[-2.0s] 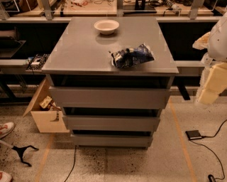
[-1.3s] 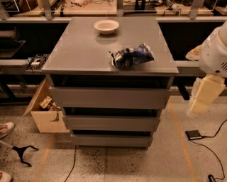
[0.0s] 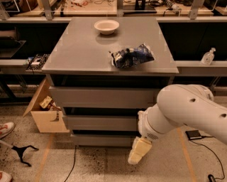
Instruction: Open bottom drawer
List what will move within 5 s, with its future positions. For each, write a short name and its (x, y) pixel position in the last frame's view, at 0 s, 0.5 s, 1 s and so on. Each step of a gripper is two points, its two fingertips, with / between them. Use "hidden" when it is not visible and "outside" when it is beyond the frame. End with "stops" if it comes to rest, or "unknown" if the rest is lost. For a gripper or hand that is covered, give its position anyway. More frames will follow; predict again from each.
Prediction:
robot gripper: (139, 113)/(132, 162) (136, 119)/(129, 167) (130, 127)/(122, 172) (123, 136)/(114, 177) (116, 146)/(106, 181) (117, 149)/(107, 181) (118, 149)/(108, 181) (120, 145)/(110, 176) (123, 142)/(111, 171) (121, 140)/(111, 169) (119, 137)/(111, 167)

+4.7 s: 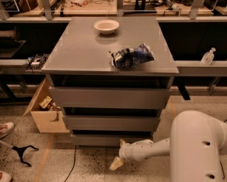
robot gripper: (121, 139)/(111, 169) (118, 136)/(111, 165) (117, 133)/(110, 161) (116, 131)/(110, 157) (114, 132)/(109, 155) (114, 132)/(109, 151) (112, 133)/(110, 144) (112, 135)/(110, 143) (112, 137)/(111, 144) (113, 140)/(112, 146) (115, 143)/(114, 149)

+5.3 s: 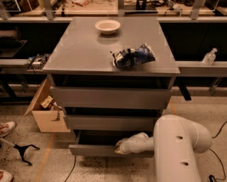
robot gripper: (116, 145)/(115, 151) (117, 146)/(116, 153) (118, 148)/(116, 155) (118, 149)/(117, 156) (118, 149)/(117, 156) (118, 149)/(117, 156) (118, 149)/(117, 156) (121, 144)/(118, 163) (124, 140)/(118, 169) (127, 143)/(121, 168) (129, 149)/(125, 163)

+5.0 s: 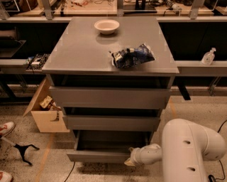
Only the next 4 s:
grey cabinet drawer: (111, 147) (111, 150) (111, 152) stops
robot gripper: (129, 149)/(125, 163) (131, 154)/(127, 166) (132, 159)/(129, 169) (134, 161)/(131, 171) (134, 161)/(132, 171) (134, 161)/(132, 171) (134, 162)/(132, 172) (136, 160)/(131, 174) (142, 155)/(131, 180)

